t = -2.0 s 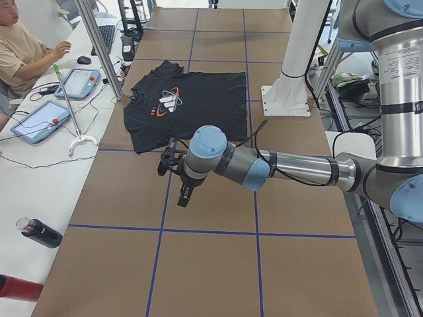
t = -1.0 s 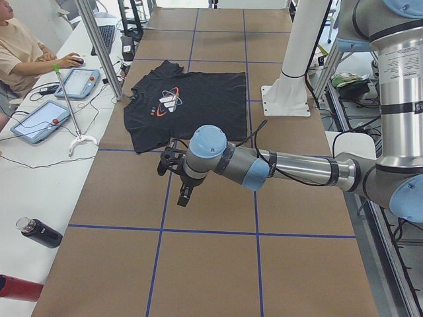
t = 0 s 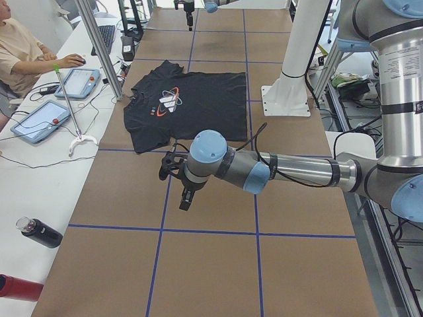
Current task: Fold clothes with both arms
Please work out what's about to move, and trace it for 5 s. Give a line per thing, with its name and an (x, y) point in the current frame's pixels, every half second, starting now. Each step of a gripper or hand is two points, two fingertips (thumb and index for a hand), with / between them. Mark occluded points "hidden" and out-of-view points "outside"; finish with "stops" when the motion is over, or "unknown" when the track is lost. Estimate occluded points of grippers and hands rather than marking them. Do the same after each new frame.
human hand on the right: (51, 55)/(48, 59) (51, 55)/(48, 59) (51, 55)/(48, 59) (51, 55)/(48, 59) (51, 55)/(48, 59) (53, 52)/(50, 56) (72, 26)/(77, 23) (86, 27)/(91, 24) (100, 29)/(106, 27) (104, 30)/(111, 28) (104, 30)/(111, 28)
robot's right gripper: (192, 30)/(190, 25) (175, 50)/(176, 45) (169, 59)/(172, 53) (166, 61)/(169, 55) (166, 62)/(169, 57) (167, 62)/(168, 59) (166, 61)/(166, 61) (164, 63)/(164, 63) (162, 76)/(162, 76) (160, 81)/(160, 81) (159, 85)/(160, 84)

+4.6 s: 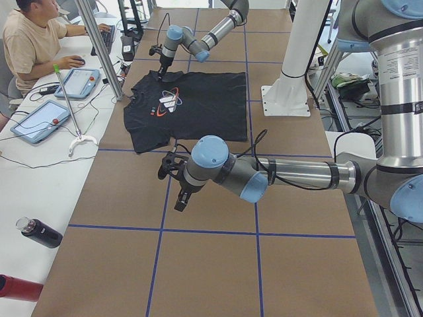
human hand on the left: (78, 58)/(85, 61) (78, 58)/(85, 61) (78, 58)/(85, 61) (78, 58)/(85, 61) (78, 58)/(85, 61) (78, 58)/(85, 61) (78, 58)/(85, 61) (78, 58)/(84, 61) (75, 57)/(82, 58) (73, 56)/(80, 55) (59, 53)/(65, 53)
human hand on the right: (104, 30)/(111, 28) (104, 30)/(111, 28) (103, 31)/(110, 29) (99, 34)/(106, 32) (96, 38)/(102, 35) (93, 40)/(99, 37) (93, 40)/(99, 37) (93, 40)/(99, 37) (93, 39)/(99, 36) (93, 38)/(99, 35) (68, 32)/(72, 28)
robot's left gripper: (178, 205)/(188, 183) (176, 200)/(186, 179) (167, 168)/(178, 151) (156, 158)/(166, 142) (141, 159)/(151, 145) (139, 157)/(147, 144) (140, 155)/(144, 147) (136, 155)/(140, 147) (136, 154)/(139, 147) (137, 153)/(140, 147) (137, 145)/(137, 145)
robot's right gripper: (159, 81)/(159, 81) (159, 86)/(161, 84) (168, 78)/(172, 73) (186, 64)/(189, 61) (192, 58)/(195, 56) stops

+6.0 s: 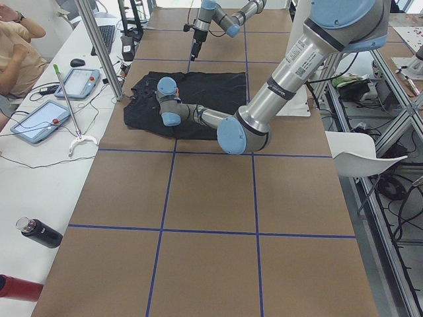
human hand on the left: (22, 47)/(28, 47) (28, 49)/(34, 50) (34, 50)/(41, 52) (37, 52)/(44, 54) (35, 52)/(43, 54) (35, 52)/(41, 54) (37, 54)/(44, 56) stops
human hand on the right: (3, 17)/(0, 9) (19, 32)/(19, 28) (35, 47)/(39, 46) (42, 55)/(48, 57) (36, 53)/(43, 56) (32, 52)/(39, 55) (37, 53)/(43, 57) (42, 55)/(48, 59) stops
robot's left gripper: (160, 108)/(160, 108) (155, 110)/(155, 108) (157, 109)/(159, 97) (172, 112)/(175, 96) (184, 118)/(186, 102) (185, 119)/(186, 103) stops
robot's right gripper: (192, 61)/(195, 58) (192, 61)/(195, 58) (194, 60)/(197, 57) (221, 68)/(225, 64) (240, 75)/(245, 70) (243, 74)/(248, 70) (243, 75)/(248, 71) (243, 75)/(248, 71) (243, 75)/(248, 72) (243, 75)/(247, 73) (245, 74)/(245, 74)

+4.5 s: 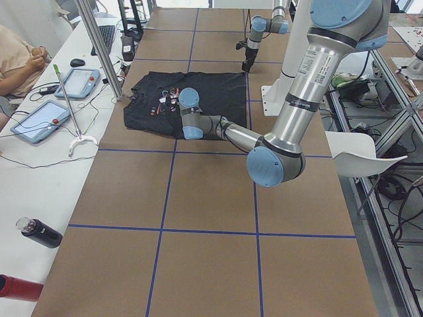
robot's left gripper: (185, 122)/(186, 106) (185, 122)/(186, 106) (185, 120)/(185, 104) (211, 127)/(208, 111) (231, 140)/(227, 125) (242, 137)/(236, 123) (248, 139)/(242, 127) (249, 140)/(244, 130) (250, 138)/(246, 131) (251, 138)/(247, 132) (252, 133)/(252, 133)
robot's right gripper: (243, 76)/(247, 72) (245, 74)/(245, 74) (245, 72)/(245, 72) (246, 70)/(246, 70) (248, 68)/(248, 68) stops

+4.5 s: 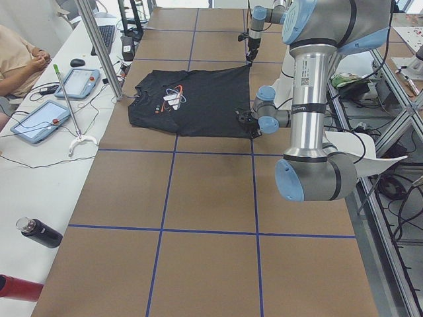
black printed T-shirt: (192, 102) (194, 102) (196, 102) (197, 102) (199, 102) (194, 102) (186, 102) (178, 103) stops
robot's left gripper: (250, 138)/(247, 132) (252, 134)/(251, 134) (256, 126)/(256, 126) (262, 120)/(262, 120) (259, 114)/(259, 113) (234, 107)/(234, 107) (195, 110)/(195, 109) (168, 115)/(168, 115) (153, 118)/(153, 118) (145, 120)/(145, 120) (142, 123)/(142, 121)
robot's right gripper: (249, 67)/(250, 67) (249, 67)/(250, 67) (252, 66)/(252, 66) (259, 62)/(259, 62) (254, 61)/(254, 61) (232, 61)/(232, 61) (204, 50)/(204, 50) (186, 45)/(186, 45) (175, 53)/(175, 53) (172, 56)/(172, 56) (168, 57)/(170, 56)

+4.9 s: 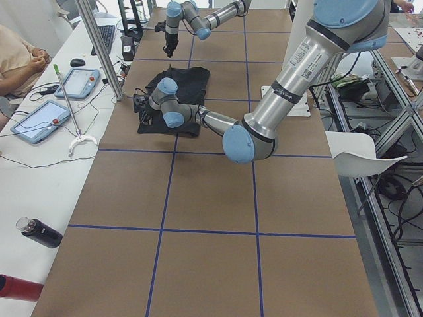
black printed T-shirt: (176, 102) (176, 102) (176, 102) (176, 102) (176, 102) (176, 102) (176, 102) (179, 100) (193, 94) (214, 88) (218, 88)
robot's left gripper: (143, 123)/(143, 121) (142, 121)/(142, 117) (140, 117)/(139, 110) (138, 117)/(138, 110) (140, 117)/(139, 110) (140, 118)/(140, 111) (141, 119)/(140, 112) (141, 119)/(140, 112) (141, 115)/(141, 107) (145, 109)/(145, 101) (156, 100)/(155, 92)
robot's right gripper: (170, 57)/(170, 56) (166, 57)/(172, 53) (186, 61)/(194, 58) (195, 69)/(203, 65) (199, 72)/(206, 68) (202, 73)/(207, 70) (204, 72)/(204, 72) (207, 68)/(207, 68) (222, 61)/(223, 61) (255, 65)/(255, 65) (267, 68)/(269, 64)

